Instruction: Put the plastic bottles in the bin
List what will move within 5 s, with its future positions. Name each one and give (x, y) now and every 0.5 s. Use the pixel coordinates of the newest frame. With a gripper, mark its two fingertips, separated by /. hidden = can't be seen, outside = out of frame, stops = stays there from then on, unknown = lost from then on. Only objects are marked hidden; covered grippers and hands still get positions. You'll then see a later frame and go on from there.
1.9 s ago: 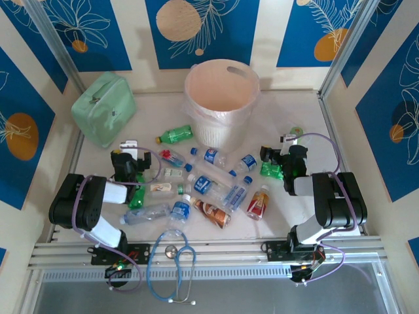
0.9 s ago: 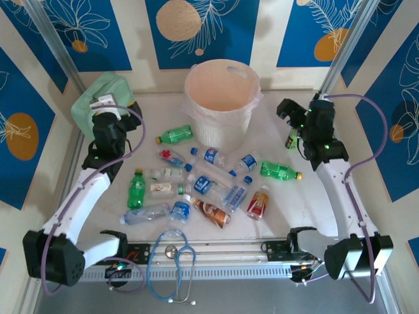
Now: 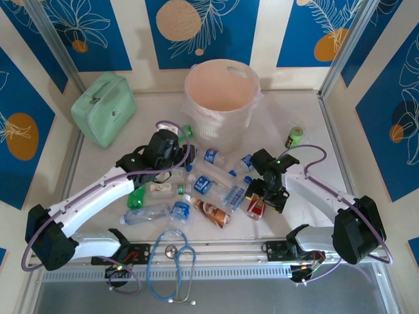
red-label tea bottle: (258, 203) (259, 203) (260, 205) (250, 157) (239, 101) (226, 92) hidden hidden hidden hidden hidden
robot's left gripper: (173, 149)/(190, 149) (169, 149)/(187, 149) (167, 150)/(185, 150) (163, 150)/(182, 150) (151, 152)/(171, 150) (138, 149)/(160, 145) (150, 135)/(172, 140) (164, 128)/(182, 136) (167, 125)/(183, 133) (167, 134)/(181, 142) (167, 137)/(176, 143)
robot's right gripper: (254, 199)/(274, 208) (254, 200)/(271, 209) (255, 203)/(268, 208) (256, 185)/(268, 190) (237, 102)/(248, 107) (224, 74)/(240, 82) (233, 88)/(252, 96) (259, 129)/(277, 137) (262, 137)/(280, 146) (263, 139)/(281, 149) (262, 141)/(279, 151)

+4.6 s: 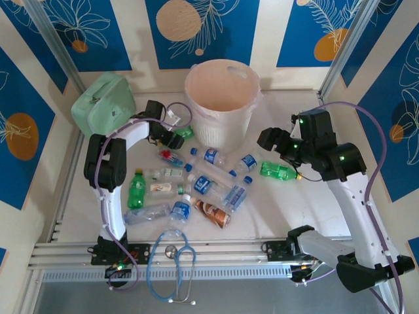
green soda bottle: (177, 135) (176, 135) (172, 136) (178, 101) (184, 66) (205, 80) (230, 105) hidden hidden hidden hidden
robot's left gripper: (167, 135)/(180, 144) (167, 137)/(176, 142) (163, 138)/(172, 143) (145, 121)/(157, 124) (156, 74)/(170, 76) (203, 86)/(214, 87) (202, 81)/(221, 81) (168, 102)/(188, 104) (159, 150)/(178, 149) (162, 150)/(181, 148) (163, 150)/(181, 149)
robot's right gripper: (262, 140)/(280, 150) (262, 141)/(279, 151) (261, 142)/(277, 152) (262, 144)/(278, 154) (263, 146)/(278, 156) (276, 148)/(290, 161) (285, 147)/(299, 163) (282, 156)/(294, 173) (278, 163)/(288, 181) (277, 165)/(284, 182) (279, 167)/(284, 180)

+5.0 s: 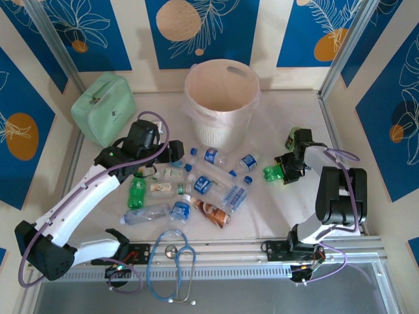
green soda bottle: (282, 171) (285, 159) (260, 101) (229, 97) hidden hidden hidden hidden hidden hidden hidden
green soda bottle: (137, 190) (137, 190) (137, 190) (137, 190) (137, 190) (137, 190) (137, 190) (135, 168) (134, 145) (141, 121) (182, 89)
robot's left gripper: (163, 150)/(181, 149) (161, 152)/(179, 150) (161, 151)/(179, 149) (152, 155)/(171, 152) (131, 172)/(152, 166) (124, 189)/(142, 181) (127, 189)/(144, 182) (129, 190)/(142, 184) (126, 172)/(139, 166) (130, 108)/(141, 101) (188, 70)/(199, 66)
robot's right gripper: (279, 167)/(284, 180) (282, 152)/(290, 164) (252, 85)/(263, 93) (233, 75)/(249, 84) (238, 89)/(255, 97) (246, 134)/(263, 142) (249, 144)/(265, 153) (251, 145)/(267, 154) (252, 145)/(268, 154) (254, 159)/(270, 169) (253, 174)/(268, 185)

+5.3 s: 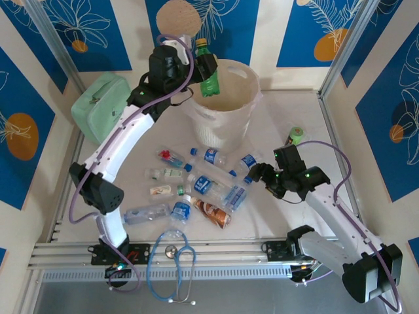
small blue-label bottle with blue cap: (245, 164) (245, 164) (245, 164) (245, 164) (245, 164) (246, 164) (249, 159) (256, 128) (261, 110) hidden hidden
robot's left gripper: (204, 63)/(215, 60) (209, 68)/(223, 63) (205, 65)/(221, 60) (159, 117)/(178, 115) (144, 157)/(163, 153) (143, 160)/(162, 155) (143, 161)/(162, 156) (143, 161)/(162, 156) (145, 164)/(163, 158) stops
robot's right gripper: (252, 176)/(267, 187) (254, 176)/(269, 187) (258, 167)/(273, 179) (253, 158)/(268, 171) (248, 154)/(261, 166) (247, 157)/(259, 167) (250, 156)/(259, 164) (266, 132)/(275, 140) (257, 83)/(266, 91) (240, 67)/(253, 79) (243, 79)/(257, 90)

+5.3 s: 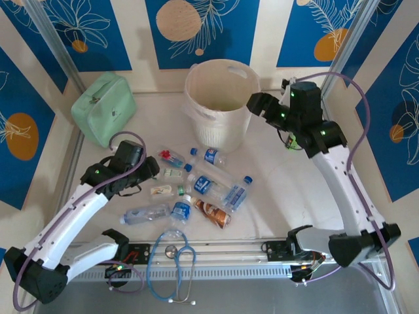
water bottle with red flower label: (174, 158) (174, 158) (174, 158) (174, 158) (174, 158) (174, 159) (171, 147) (168, 128) (172, 94) (198, 64) (207, 102)
robot's left gripper: (136, 175)/(153, 166) (132, 195)/(146, 180) (142, 171)/(154, 157) (154, 149)/(166, 135) (156, 155)/(169, 140) (159, 162)/(170, 149) (160, 160)/(169, 151) (156, 145)/(164, 137) (141, 80)/(149, 68) (180, 55)/(189, 45) (185, 62)/(199, 51)
robot's right gripper: (251, 101)/(266, 110) (253, 136)/(268, 144) (252, 145)/(267, 154) (253, 148)/(268, 157) (255, 150)/(269, 160) (255, 150)/(269, 160) (256, 151)/(270, 160) (259, 150)/(274, 160) (260, 150)/(275, 160) (262, 151)/(276, 160) (264, 154)/(278, 165)

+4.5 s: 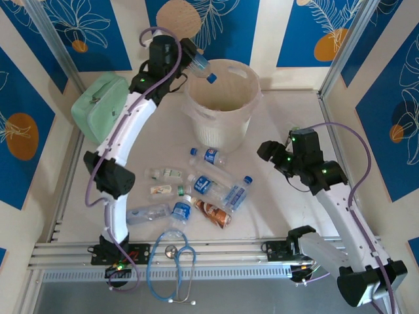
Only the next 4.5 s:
water bottle with red flower label: (198, 64) (207, 102) (216, 105) stops
blue-label bottle with white cap: (209, 188) (209, 188) (209, 188) (209, 188) (209, 188) (209, 188) (207, 190) (206, 192) (201, 194) (201, 196)
brown coffee bottle: (212, 213) (212, 213) (212, 213) (212, 213) (212, 213) (212, 213) (212, 214) (213, 214) (200, 223) (200, 224)
robot's left gripper: (180, 55)/(190, 45) (185, 62)/(199, 51) (182, 61)/(198, 52) (148, 120)/(168, 113) (145, 150)/(163, 142) (141, 157)/(158, 147) (139, 160)/(155, 150) (138, 162)/(154, 151) stops
robot's right gripper: (262, 151)/(276, 160) (264, 154)/(278, 165) (258, 166)/(273, 176) (239, 189)/(258, 197) (230, 181)/(250, 187) (220, 174)/(236, 170) (217, 180)/(232, 174) (211, 180)/(227, 173) (211, 183)/(227, 175) (212, 186)/(223, 180)

